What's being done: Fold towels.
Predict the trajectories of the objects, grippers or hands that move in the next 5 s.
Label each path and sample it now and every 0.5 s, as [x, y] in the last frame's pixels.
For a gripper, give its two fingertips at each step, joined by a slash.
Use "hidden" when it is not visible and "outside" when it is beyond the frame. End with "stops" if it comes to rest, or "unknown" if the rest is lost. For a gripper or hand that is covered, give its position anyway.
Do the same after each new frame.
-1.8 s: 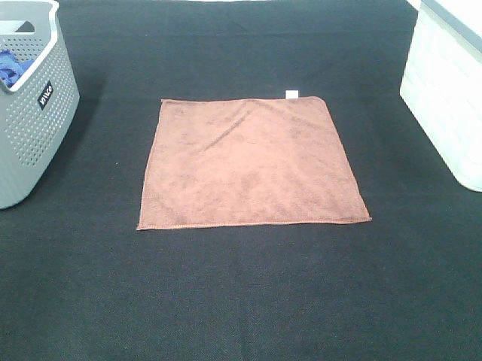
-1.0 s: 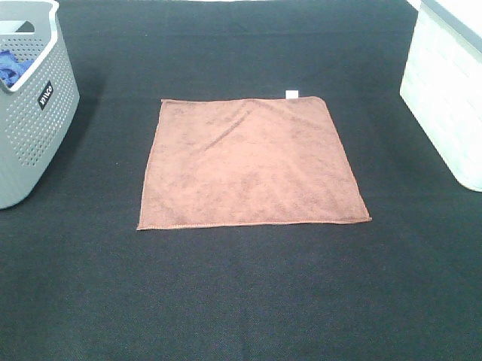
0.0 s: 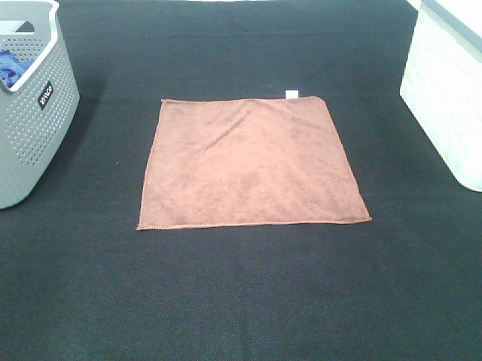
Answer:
left gripper: outside outside outside outside outside outside outside [72, 212]/[34, 240] [112, 198]/[81, 223] [131, 203]/[103, 226] [149, 205]/[129, 221]
right gripper: outside outside outside outside outside outside [441, 208]/[480, 226] [397, 190]/[452, 210] [380, 156]/[433, 178] [363, 180]/[410, 197] [351, 183]/[383, 195]

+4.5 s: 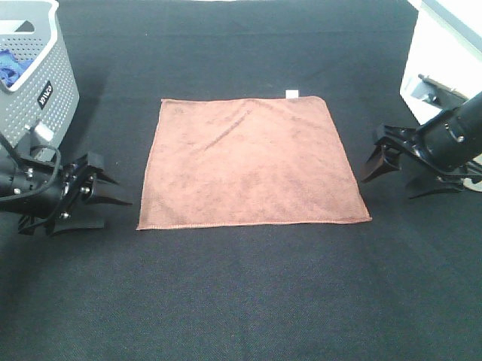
salmon-pink towel: [250, 164] [251, 164] [252, 163] [252, 165] [248, 172] [245, 201] [244, 177] [239, 156] [240, 149] stops
left gripper: [132, 204]/[104, 226] [150, 205]/[131, 220] [168, 205]/[158, 215] [179, 208]/[177, 212] [163, 216]/[160, 221] [143, 254]/[140, 260] [148, 200]/[145, 205] [159, 133]/[157, 139] [167, 125]/[165, 129] [171, 130]/[159, 137] [175, 136]/[153, 145]
right gripper: [362, 181]/[408, 198] [350, 183]/[381, 195] [338, 185]/[353, 192] [328, 188]/[332, 191] [332, 197]/[335, 201] [350, 232]/[353, 237] [346, 183]/[349, 187] [326, 124]/[329, 128] [320, 126]/[323, 129] [319, 127]/[336, 134] [317, 129]/[349, 139]

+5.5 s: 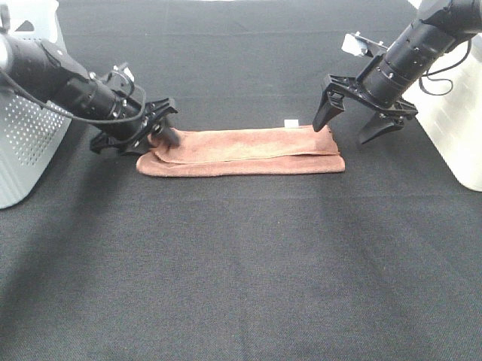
salmon-pink towel: [242, 153] [233, 148] [234, 147] [241, 148] [250, 149] [250, 150] [251, 150] [251, 150] [259, 151] stops
left gripper: [179, 141]/[148, 153] [157, 127]/[145, 134] [182, 121]/[174, 126] [232, 119]/[217, 124] [282, 116]/[258, 132] [249, 79]/[219, 98] [217, 43]/[180, 64] [218, 48]/[181, 68] [218, 50]/[180, 69] [201, 44]/[159, 52] outside
right gripper: [316, 130]/[361, 143] [316, 130]/[361, 143] [315, 131]/[361, 144] [315, 133]/[361, 146] [315, 135]/[360, 147] [268, 118]/[308, 136] [221, 101]/[256, 125] [234, 116]/[267, 135] [266, 126]/[304, 137] [292, 100]/[336, 112] [345, 85]/[398, 98]

